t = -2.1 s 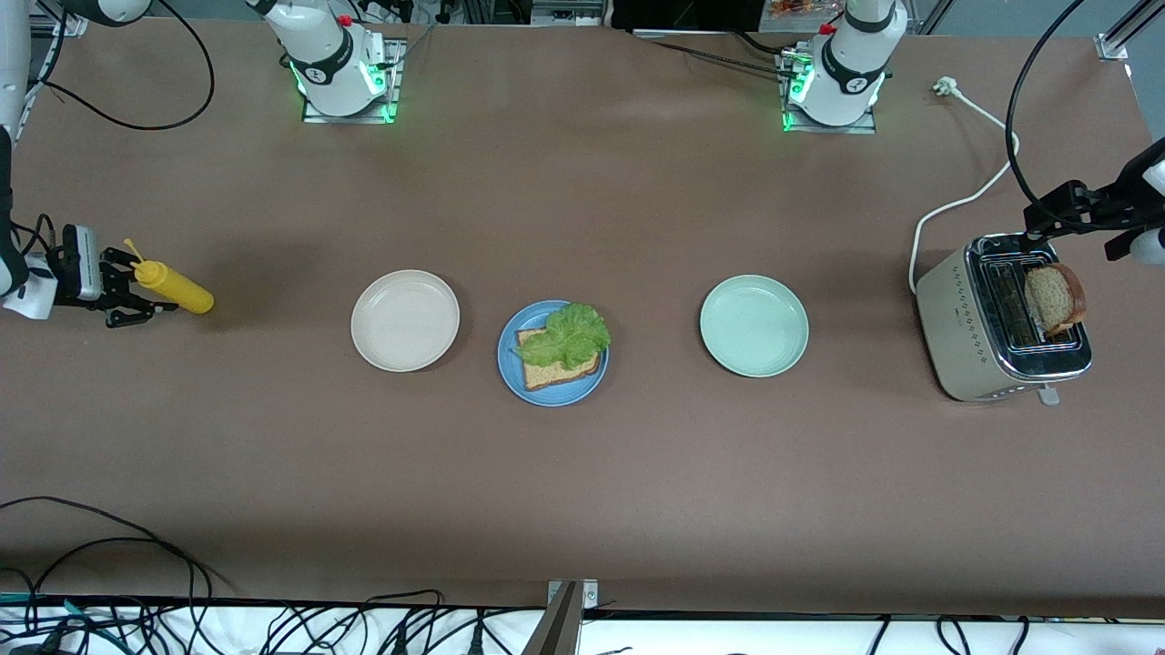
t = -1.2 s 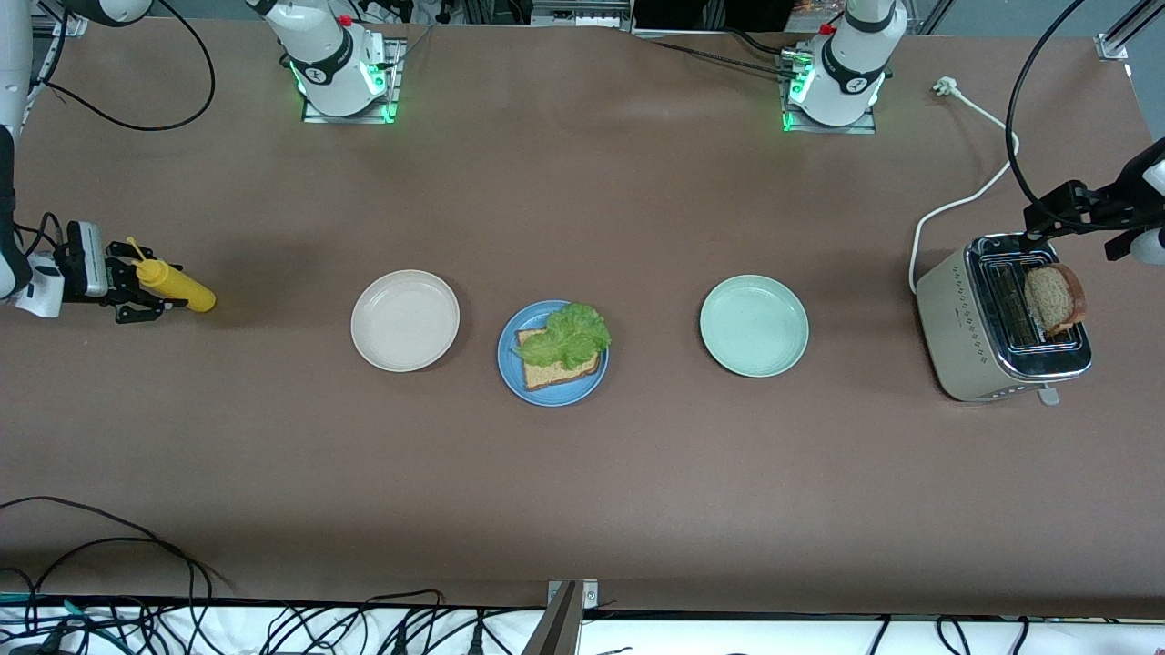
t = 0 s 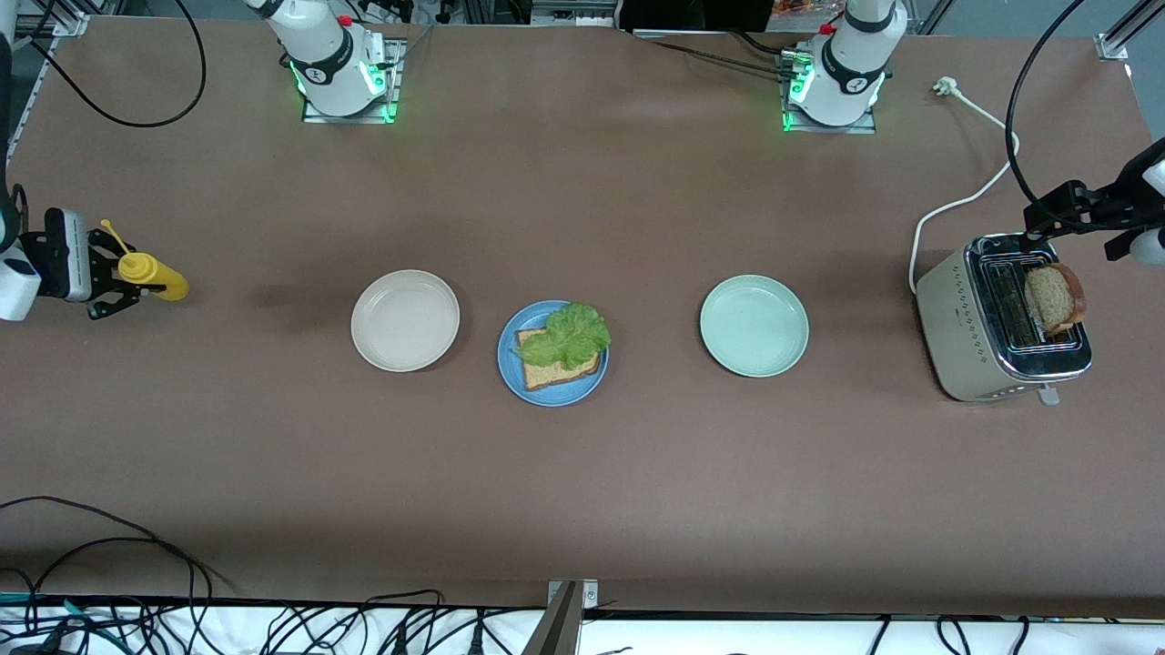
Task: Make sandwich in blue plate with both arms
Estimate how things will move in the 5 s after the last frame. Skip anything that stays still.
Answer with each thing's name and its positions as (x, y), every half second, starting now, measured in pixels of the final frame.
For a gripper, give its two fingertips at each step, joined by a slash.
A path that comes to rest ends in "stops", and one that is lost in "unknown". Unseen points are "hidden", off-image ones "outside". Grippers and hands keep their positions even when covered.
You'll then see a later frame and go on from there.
yellow mustard bottle: (151, 275) (162, 275) (233, 275) hidden (363, 302) (420, 319) (446, 319) (434, 323) (411, 333) hidden hidden
robot's right gripper: (161, 287)/(160, 274) (163, 288)/(164, 273) (215, 292)/(220, 277) (308, 280)/(314, 266) (361, 312)/(365, 299) (420, 332)/(420, 320) (451, 327)/(448, 316) (438, 332)/(438, 320) (407, 338)/(411, 327) (365, 321)/(370, 309) (297, 323)/(301, 311)

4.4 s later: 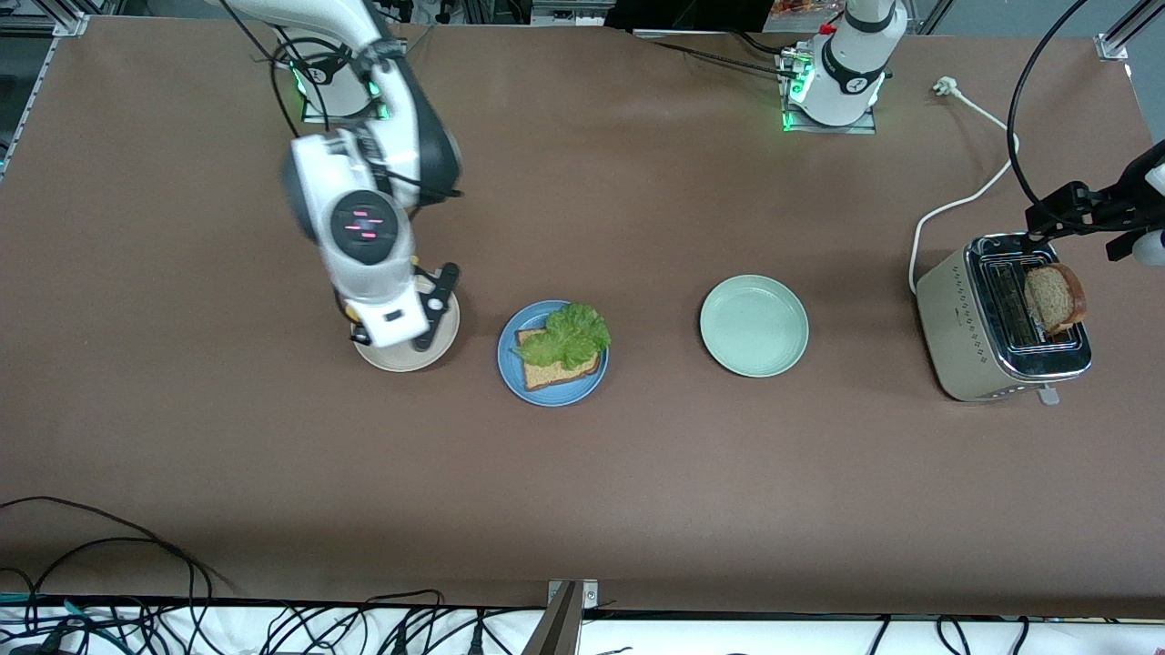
yellow mustard bottle: hidden hidden (200, 307) (210, 312) (227, 320) (242, 314) (250, 317) stops
robot's left gripper: (1026, 246)/(1106, 252) (1024, 245)/(1104, 252) (1042, 240)/(1127, 247) (1078, 220)/outside (1114, 225)/outside (1093, 285)/outside (1076, 304)/(1147, 308) (1053, 306)/(1114, 310) (1033, 296)/(1088, 301) (1034, 291)/(1075, 294) (1052, 280)/(1073, 283)
robot's right gripper: (375, 322)/(380, 310) (311, 322)/(315, 311) (221, 323)/(224, 311) (196, 321)/(200, 311) (234, 332)/(236, 323) (249, 323)/(251, 313) (257, 328)/(260, 319) (262, 330)/(265, 317) (241, 341)/(251, 303) (157, 323)/(176, 274) (95, 294)/(127, 248)

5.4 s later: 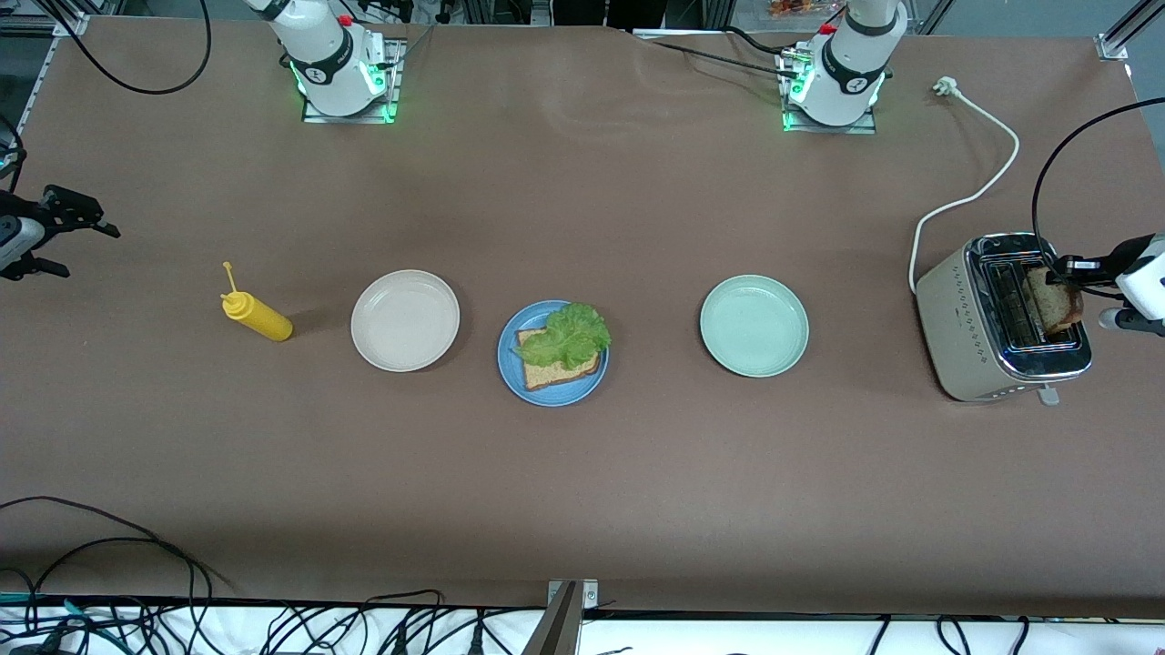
slice of toasted bread: (1054, 298) (1051, 299) (1053, 303) (1056, 301) (1059, 299) (977, 306) (869, 316) (765, 325) (676, 331) (618, 331) (565, 331)
robot's left gripper: (1050, 278)/(1073, 281) (1057, 279)/(1063, 280) (1065, 282)/(1071, 283) (1086, 268)/(1091, 269) (1098, 258)/(1104, 260) (997, 272)/(1003, 273) (884, 273)/(888, 274) (777, 300)/(782, 301) (693, 305)/(697, 306) (600, 292)/(604, 293) (543, 294)/(546, 294)
robot's right gripper: (67, 270)/(114, 234) (76, 242)/(137, 224) (102, 246)/(168, 250) (73, 243)/(144, 250) (62, 227)/(134, 231) (63, 225)/(135, 228) (62, 227)/(133, 231) (51, 226)/(122, 231) stops

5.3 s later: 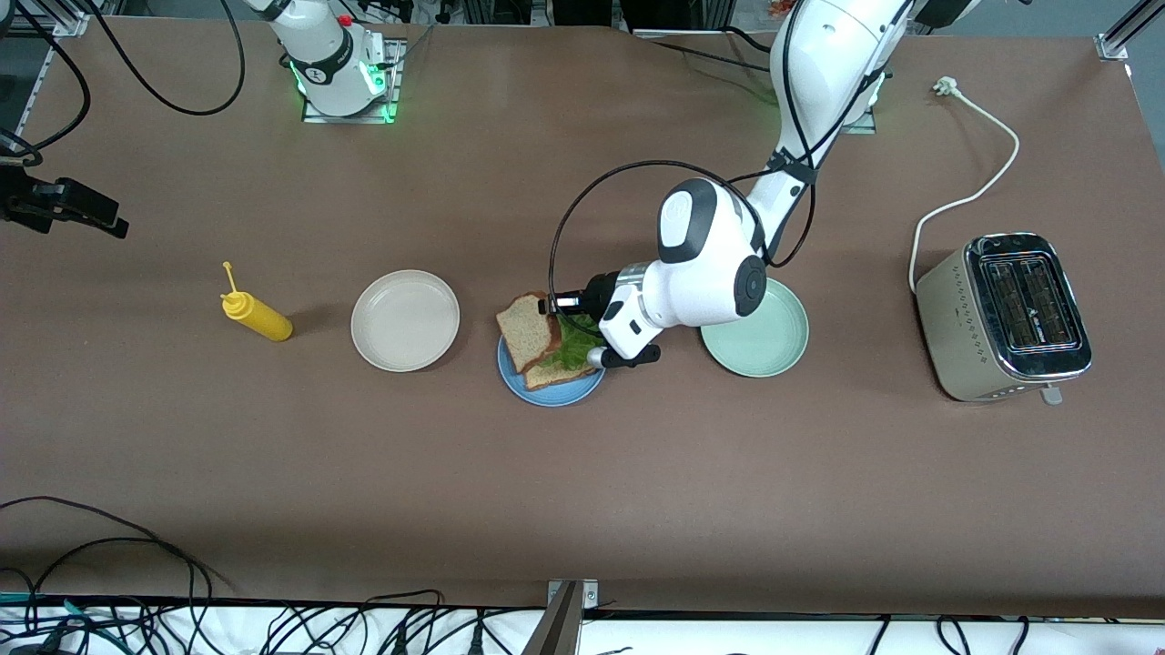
slice of toasted bread: (528, 331) (531, 339) (533, 347) (538, 350) stops
robot's left gripper: (539, 305)/(543, 305) (539, 316)/(543, 315) (544, 321)/(547, 321) (554, 336)/(575, 336) (572, 347)/(602, 345) (659, 360)/(698, 359) (790, 341)/(832, 347) (886, 301)/(942, 312) (951, 258)/(1015, 269) (998, 218)/(1076, 226) (1035, 201)/(1119, 207)

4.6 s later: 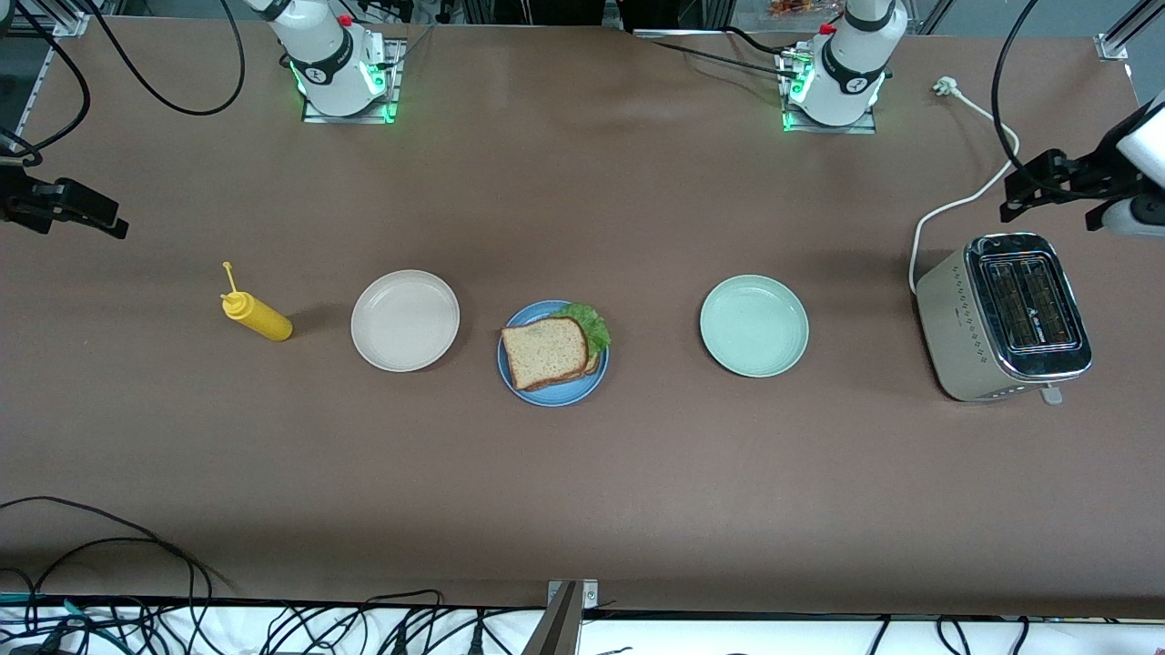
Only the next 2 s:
robot's left gripper: (1006, 214)/(1086, 222) (1038, 198)/(1124, 204) (1044, 177)/(1133, 182) (1028, 193)/(1112, 196) (1018, 201)/(1099, 205)

